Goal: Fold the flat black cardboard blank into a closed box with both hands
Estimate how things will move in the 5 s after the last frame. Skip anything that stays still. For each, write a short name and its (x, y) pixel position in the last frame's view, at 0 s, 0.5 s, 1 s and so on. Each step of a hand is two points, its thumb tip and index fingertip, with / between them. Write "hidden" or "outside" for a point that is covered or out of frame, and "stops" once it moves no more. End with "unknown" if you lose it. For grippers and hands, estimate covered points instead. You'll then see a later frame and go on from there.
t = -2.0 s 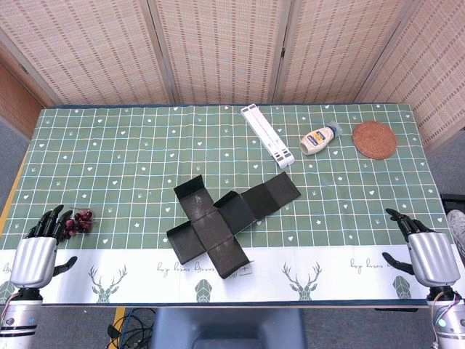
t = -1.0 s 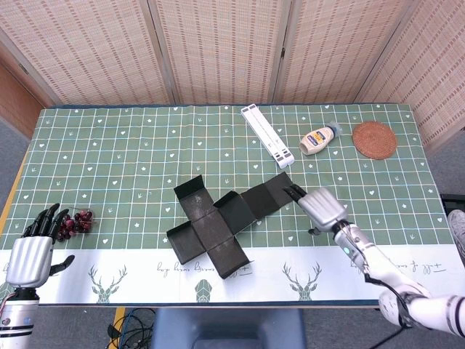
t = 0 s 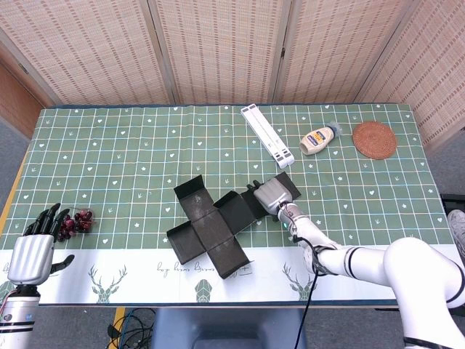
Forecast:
black cardboard box blank: (227, 220) (227, 221) (226, 221) (226, 219) (225, 219) (225, 218) (225, 217) (224, 220) (224, 223) (226, 228) (227, 231)
left robot hand: (73, 256)/(68, 209) (72, 256)/(67, 210) (81, 248)/(79, 205) (106, 236)/(112, 198) (135, 233)/(150, 196) (155, 233)/(174, 197) (170, 237)/(188, 201) (182, 246)/(201, 204) (195, 248)/(206, 204) (200, 254)/(211, 208) (203, 260)/(214, 213)
right robot hand: (273, 218)/(248, 186) (264, 217)/(243, 188) (260, 220)/(242, 188) (261, 220)/(243, 188) (258, 221)/(241, 188) (257, 222)/(240, 188) (257, 222)/(239, 188) (256, 222)/(235, 192) (252, 223)/(228, 197) (248, 225)/(225, 202) (246, 227)/(223, 206)

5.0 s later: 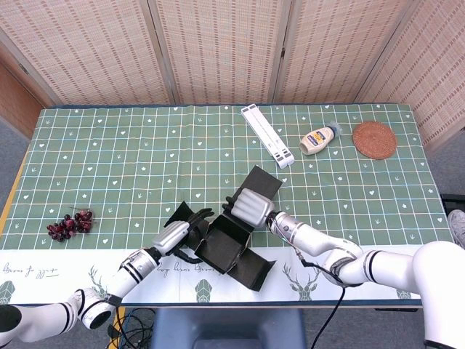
black cardboard box blank: (227, 231) (229, 234) (229, 235) (228, 237) (228, 238) (223, 237) (222, 241) (223, 240) (222, 238) (220, 235) (210, 221)
left robot hand: (203, 260)/(214, 213) (204, 264)/(216, 216) (205, 267)/(217, 219) (206, 270)/(217, 223) (205, 273)/(211, 229) (204, 275)/(208, 233) (205, 275)/(206, 234) (205, 275)/(206, 233) (202, 272)/(204, 231) (197, 267)/(201, 225) (191, 257)/(192, 214)
right robot hand: (246, 227)/(223, 206) (245, 229)/(223, 209) (244, 231)/(222, 212) (240, 233)/(218, 214) (234, 234)/(211, 217) (227, 235)/(203, 219) (227, 236)/(195, 218) (230, 236)/(197, 218) (233, 235)/(199, 214) (242, 227)/(212, 204) (262, 222)/(237, 190)

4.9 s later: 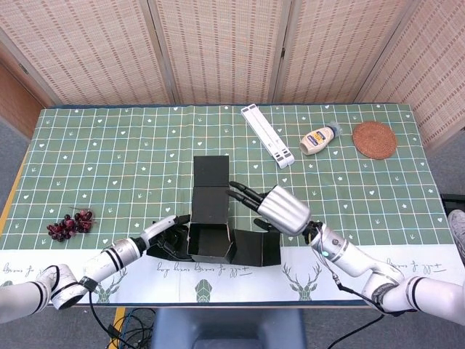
black cardboard box blank: (212, 225) (201, 208) (197, 198) (196, 197) (195, 205) (194, 209) (195, 213) (205, 216) (210, 221) stops
left robot hand: (193, 260)/(194, 217) (181, 244)/(182, 203) (175, 233)/(177, 193) (171, 231)/(175, 191) (172, 239)/(176, 198) (176, 244)/(178, 204) (179, 246)/(181, 207) (185, 250)/(190, 209) (188, 254)/(199, 215) (191, 257)/(203, 219) (194, 256)/(203, 219)
right robot hand: (255, 221)/(227, 192) (290, 225)/(273, 183) (281, 227)/(269, 184) (267, 232)/(252, 189) (255, 236)/(232, 197) (251, 235)/(226, 199) (249, 234)/(228, 199) (244, 236)/(221, 205) (240, 246)/(211, 221) (234, 252)/(206, 233) (229, 252)/(205, 238)

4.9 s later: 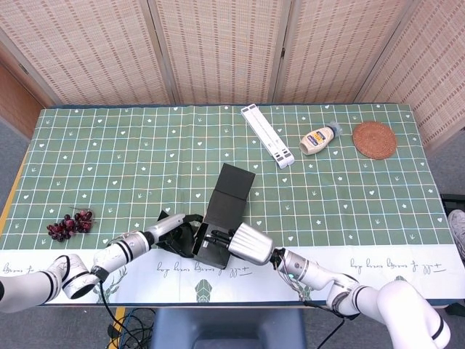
left robot hand: (193, 256)/(203, 219) (195, 256)/(203, 217) (196, 257)/(205, 217) (197, 258)/(207, 218) (199, 257)/(208, 220) (199, 258)/(208, 221) (199, 259)/(208, 222) (198, 260)/(207, 222) (199, 260)/(206, 222) (199, 256)/(206, 218) (193, 252)/(204, 208)
right robot hand: (230, 252)/(205, 238) (229, 252)/(206, 240) (230, 254)/(206, 242) (230, 255)/(207, 245) (231, 257)/(208, 247) (230, 258)/(208, 249) (231, 261)/(212, 253) (231, 262)/(217, 256) (230, 261)/(218, 254) (231, 258)/(215, 248) (240, 250)/(216, 233)

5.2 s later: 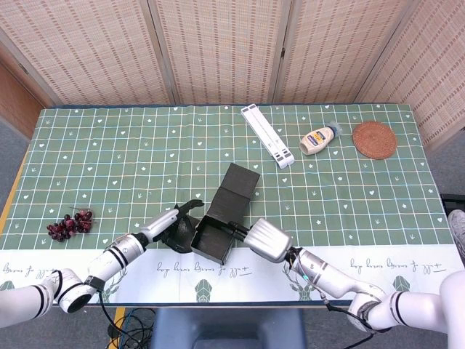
black cardboard box blank: (214, 218) (215, 218) (200, 215) (197, 214) (197, 214) (197, 214) (197, 203) (209, 188) (217, 186) (215, 192) (211, 197)
left robot hand: (190, 251)/(203, 204) (179, 246)/(187, 196) (170, 248)/(177, 196) (166, 249)/(172, 196) (165, 249)/(171, 196) (161, 248)/(166, 193) (150, 237)/(150, 184) (139, 224)/(129, 172) (146, 219)/(140, 170) (162, 223)/(165, 175) (169, 231)/(181, 179)
right robot hand: (246, 247)/(222, 228) (267, 253)/(243, 227) (242, 233)/(222, 207) (245, 248)/(227, 205) (237, 255)/(229, 209) (220, 254)/(219, 209) (217, 240)/(223, 200) (223, 225)/(237, 189) (230, 226)/(246, 189) (227, 233)/(243, 195) (223, 237)/(238, 198)

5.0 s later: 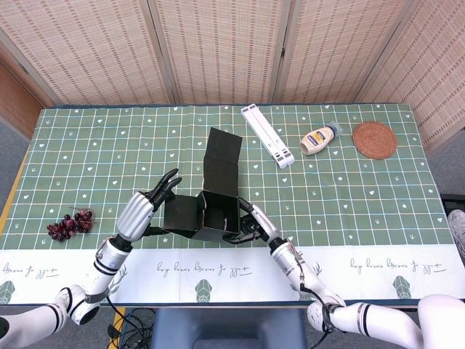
black cardboard box blank: (211, 197) (210, 199) (211, 203) (208, 205) (208, 204) (210, 200) (214, 200) (214, 204) (213, 206) stops
left robot hand: (169, 231)/(181, 179) (161, 230)/(168, 177) (167, 225)/(166, 175) (167, 230)/(167, 178) (173, 229)/(171, 179) (181, 234)/(188, 185) (192, 238)/(206, 202) (195, 245)/(213, 215) (196, 248)/(213, 221) (197, 250)/(213, 226) (198, 251)/(214, 229)
right robot hand: (223, 237)/(238, 198) (224, 238)/(238, 200) (225, 242)/(238, 204) (222, 245)/(235, 205) (220, 246)/(233, 206) (221, 242)/(232, 203) (223, 241)/(233, 203) (224, 245)/(232, 206) (223, 247)/(230, 209) stops

